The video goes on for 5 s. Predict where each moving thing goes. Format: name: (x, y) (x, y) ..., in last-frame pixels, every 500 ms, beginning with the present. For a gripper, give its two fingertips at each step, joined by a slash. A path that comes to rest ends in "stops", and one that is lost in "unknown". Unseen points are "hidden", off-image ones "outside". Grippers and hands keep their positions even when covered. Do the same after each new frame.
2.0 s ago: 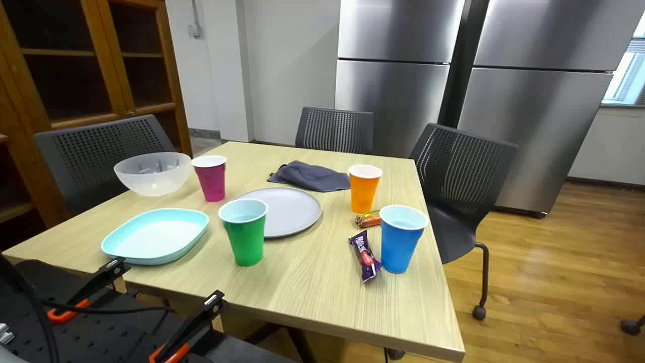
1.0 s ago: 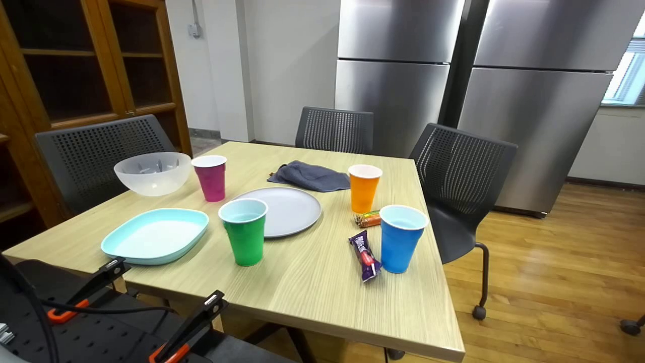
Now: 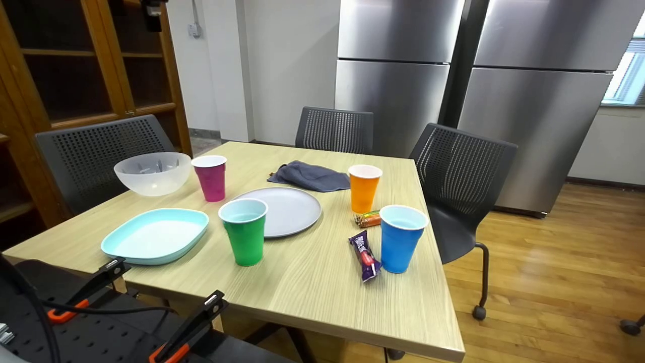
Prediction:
gripper: (158, 31)/(123, 18) (203, 69)/(172, 60) (218, 115)/(196, 102) (220, 129)/(200, 116) (220, 129)/(200, 116) (233, 147)/(215, 133) (238, 181)/(223, 168) (245, 195)/(230, 183) (248, 206)/(233, 196) (246, 213)/(231, 202) (242, 217)/(235, 212)

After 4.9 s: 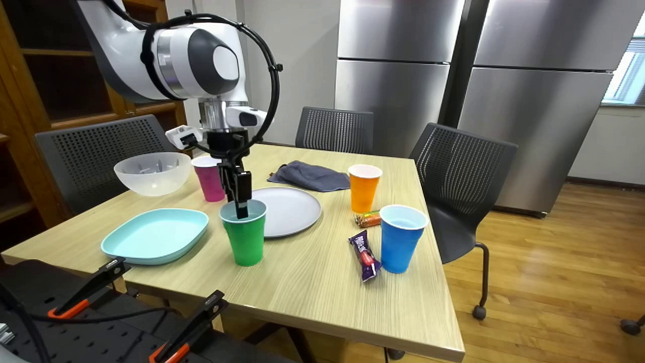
green plastic cup: (245, 232) (247, 231) (243, 232) (247, 208) (252, 178) (265, 162) (276, 156) (280, 162) (282, 168) (281, 173) (280, 177)
gripper: (243, 217)/(233, 210) (240, 216)/(239, 215) (237, 220)/(236, 220) (239, 195)/(238, 195) (244, 165)/(243, 165) (258, 148)/(257, 148) (270, 145)/(270, 145) (274, 153)/(273, 153) (273, 160)/(273, 160) (273, 165)/(272, 165) (277, 166)/(270, 166)

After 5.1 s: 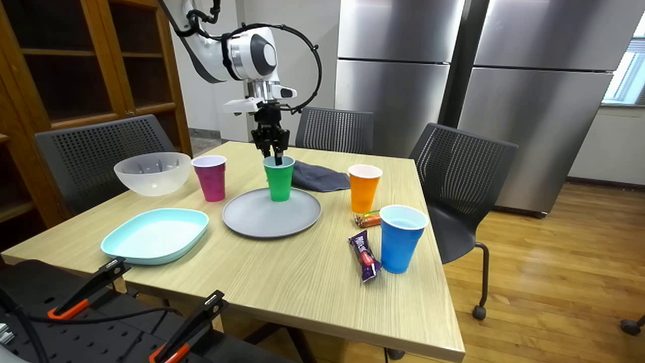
gripper: (279, 165)/(269, 164) (286, 150)/(263, 149) (277, 133)/(252, 132) (257, 135)/(232, 131) (247, 147)/(222, 143) (247, 146)/(221, 142) (247, 147)/(221, 143) (246, 151)/(220, 147) (238, 157)/(212, 154) (234, 171)/(208, 168) (226, 181)/(212, 179)

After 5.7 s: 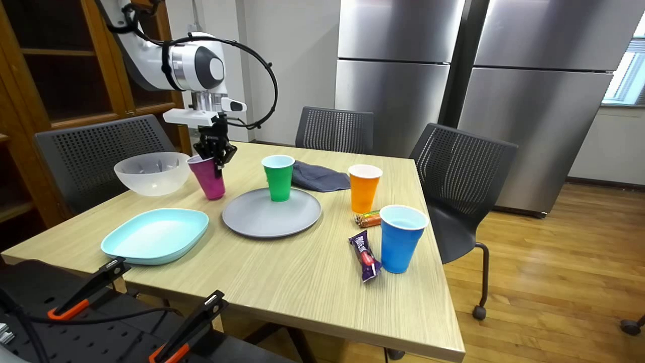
purple plastic cup: (208, 175) (204, 162) (209, 161) (218, 165) (231, 170) (237, 176) (238, 183) (239, 188) stops
gripper: (219, 177)/(218, 177) (216, 165)/(215, 165) (221, 164)/(220, 164) (230, 169)/(229, 169) (244, 175)/(244, 175) (249, 179)/(249, 178) (248, 186)/(248, 186) (251, 191)/(246, 190) (262, 181)/(242, 174) (268, 165)/(242, 157) (294, 156)/(265, 154)

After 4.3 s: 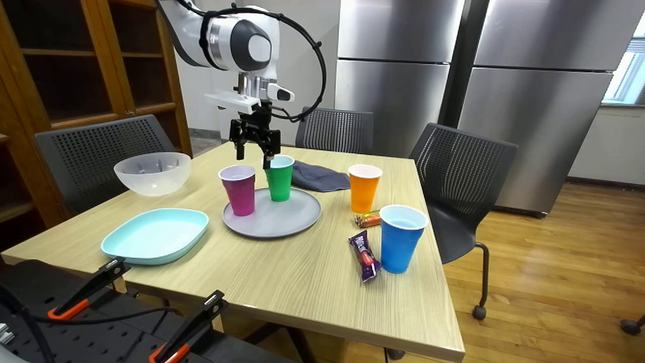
gripper: (266, 169)/(241, 161) (283, 158)/(255, 153) (309, 150)/(278, 151) (308, 150)/(278, 150) (310, 150)/(279, 151) (324, 150)/(291, 152) (342, 151)/(308, 154) (353, 159)/(321, 163) (360, 165)/(331, 170) (362, 170)/(334, 176) (361, 175)/(341, 179)

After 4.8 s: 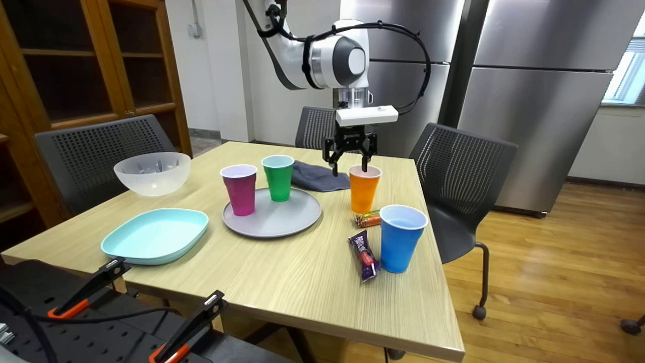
orange plastic cup: (364, 188) (364, 188) (365, 187) (363, 179) (349, 176) (334, 173) (321, 173) (309, 178) (301, 183) (300, 189) (299, 192)
gripper: (363, 172)/(337, 177) (356, 177)/(346, 179) (354, 178)/(352, 178) (355, 166)/(353, 166) (344, 151)/(342, 151) (323, 153)/(322, 153) (306, 160)/(304, 161) (292, 166)/(290, 166) (287, 168)/(286, 168) (286, 175)/(284, 175) (286, 178)/(284, 178)

